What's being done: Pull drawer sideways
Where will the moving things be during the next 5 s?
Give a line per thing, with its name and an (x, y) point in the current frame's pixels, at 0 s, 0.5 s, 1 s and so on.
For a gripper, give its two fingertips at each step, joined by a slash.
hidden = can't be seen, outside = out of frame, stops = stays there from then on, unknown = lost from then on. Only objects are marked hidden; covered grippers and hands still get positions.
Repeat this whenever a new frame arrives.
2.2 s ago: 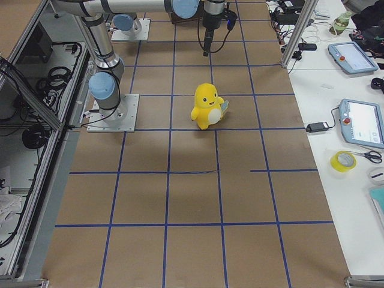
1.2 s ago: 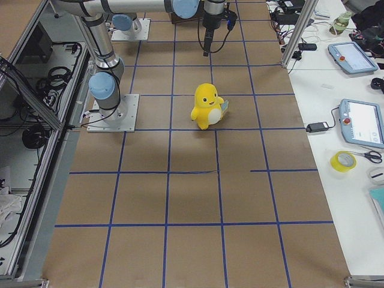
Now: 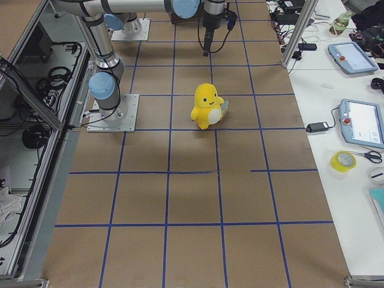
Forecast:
left gripper: (185, 8)/(191, 8) (185, 10)/(191, 10) (185, 11)/(191, 11) (185, 11)/(191, 11) (185, 13)/(191, 13) (185, 14)/(191, 14) (185, 15)/(191, 15) (185, 16)/(191, 16) stops

